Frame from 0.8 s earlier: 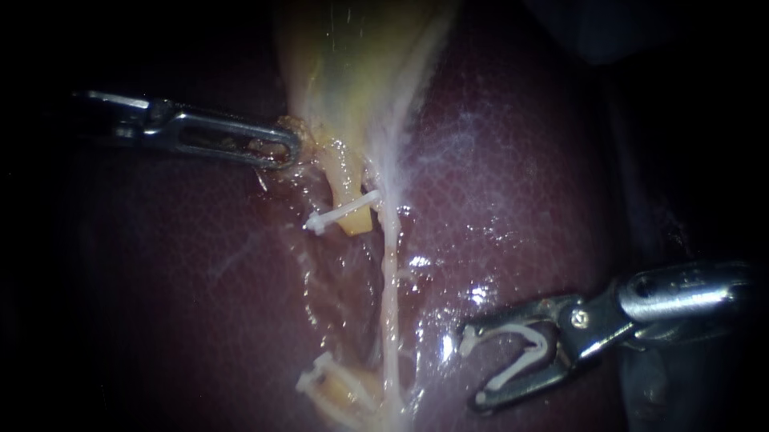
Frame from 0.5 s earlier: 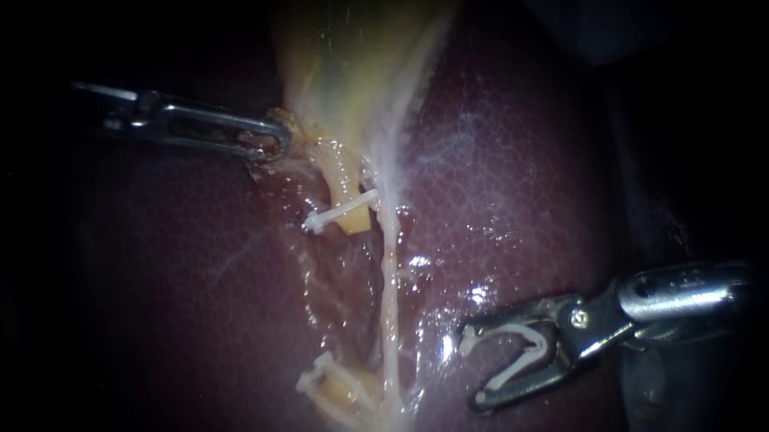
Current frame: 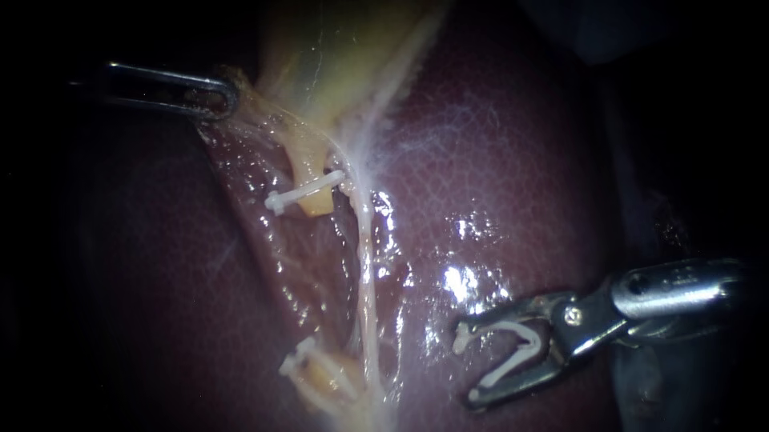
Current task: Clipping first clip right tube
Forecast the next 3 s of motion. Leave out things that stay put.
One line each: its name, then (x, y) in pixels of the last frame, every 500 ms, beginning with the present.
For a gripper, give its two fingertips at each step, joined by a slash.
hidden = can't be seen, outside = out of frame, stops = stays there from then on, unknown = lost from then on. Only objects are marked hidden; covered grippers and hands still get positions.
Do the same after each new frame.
white surgical clip: (499, 356) (458, 324) (427, 336) (396, 349) (369, 359) (358, 363) (352, 365)
right gripper: (458, 326)/(466, 400) (422, 295)/(419, 364) (391, 311)/(389, 377) (360, 328)/(358, 391) (333, 344)/(331, 400) (319, 359)/(318, 391) (311, 368)/(310, 385)

